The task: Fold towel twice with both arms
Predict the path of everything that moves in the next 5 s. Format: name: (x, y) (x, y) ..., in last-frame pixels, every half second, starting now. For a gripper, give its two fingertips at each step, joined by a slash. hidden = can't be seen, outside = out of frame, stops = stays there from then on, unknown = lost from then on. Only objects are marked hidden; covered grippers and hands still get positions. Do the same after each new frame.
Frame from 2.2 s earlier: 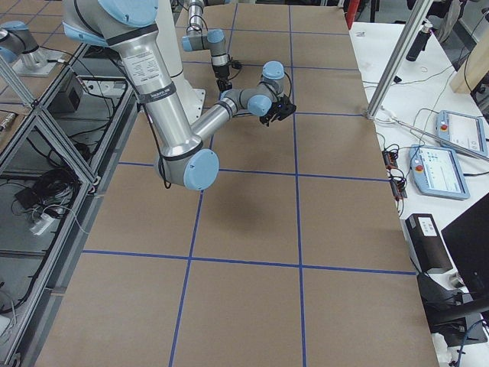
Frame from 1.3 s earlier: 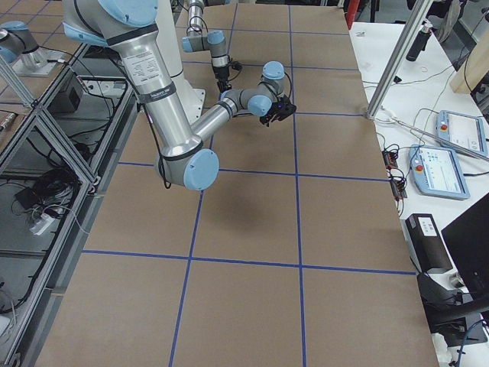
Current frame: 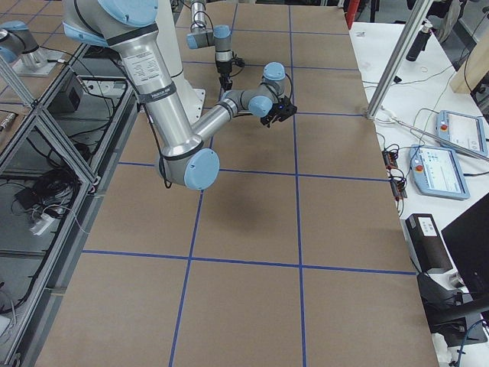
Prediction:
robot's left gripper: (227, 97)/(227, 97) (234, 92)/(234, 92) (241, 90)/(241, 90) (244, 90)/(244, 90) (247, 89)/(247, 89) (250, 91)/(250, 91) (263, 96)/(263, 96) (277, 98)/(277, 98) (282, 101)/(282, 101) stops
robot's right gripper: (284, 116)/(269, 126) (284, 117)/(269, 126) (286, 117)/(271, 127) (286, 117)/(271, 127) (286, 116)/(271, 125) (288, 116)/(273, 126) (296, 123)/(281, 132) (297, 126)/(281, 136) (297, 126)/(281, 136) (297, 127)/(281, 136) (300, 132)/(284, 141)

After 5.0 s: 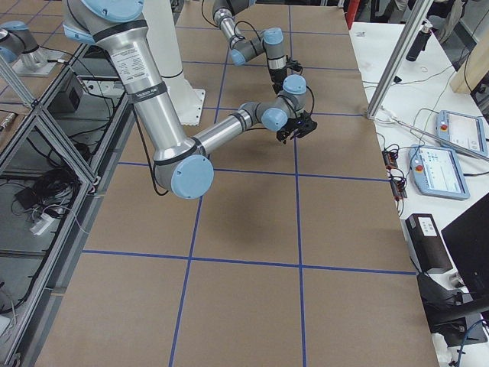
robot's left gripper: (283, 105)/(283, 105) (280, 106)/(280, 106) (279, 109)/(280, 109) (286, 112)/(286, 112) (288, 110)/(294, 113) (289, 97)/(300, 101) (290, 73)/(300, 75) (292, 62)/(302, 65) stops
robot's right gripper: (300, 132)/(285, 142) (302, 135)/(286, 144) (303, 137)/(287, 146) (302, 137)/(286, 147) (303, 137)/(287, 146) (304, 130)/(289, 140) (309, 116)/(292, 125) (306, 106)/(290, 115) (304, 106)/(290, 117) (297, 110)/(287, 123) (290, 115)/(285, 126)

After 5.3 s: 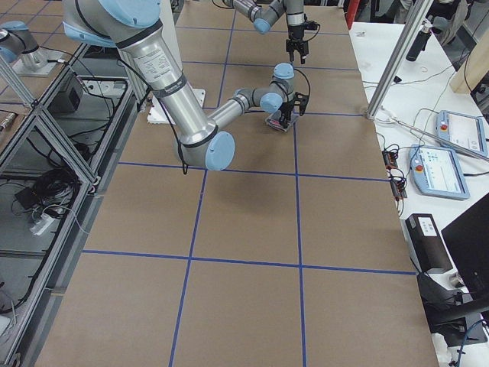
robot's right gripper: (288, 119)/(285, 127) (285, 117)/(282, 125) (279, 114)/(273, 121) (275, 117)/(268, 123) (273, 118)/(268, 123) (271, 120)/(268, 123) (270, 121)/(270, 121) (271, 117)/(271, 117) (269, 114)/(269, 114) (267, 117)/(267, 117) (265, 118)/(265, 118)

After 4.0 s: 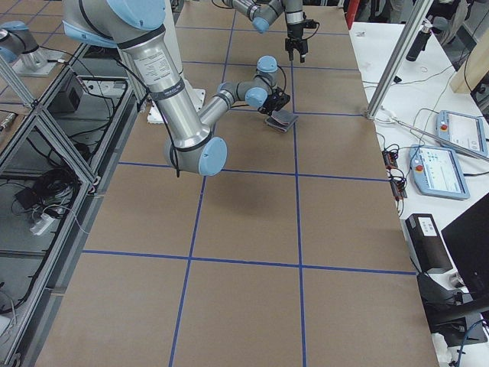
robot's left gripper: (291, 60)/(301, 63) (291, 60)/(301, 62) (291, 60)/(301, 62) (291, 60)/(301, 62) (291, 60)/(301, 62) (291, 60)/(301, 62) (293, 56)/(302, 58) (292, 38)/(295, 44) (289, 20)/(287, 29) (284, 10)/(281, 18) (282, 4)/(279, 11)
robot's right gripper: (269, 114)/(269, 114) (267, 117)/(267, 117) (264, 118)/(264, 118) (263, 119)/(263, 119) (260, 119)/(259, 120) (265, 110)/(255, 119) (283, 120)/(271, 133) (299, 148)/(291, 164) (306, 179)/(302, 198) (299, 203)/(300, 225) (293, 207)/(294, 230)

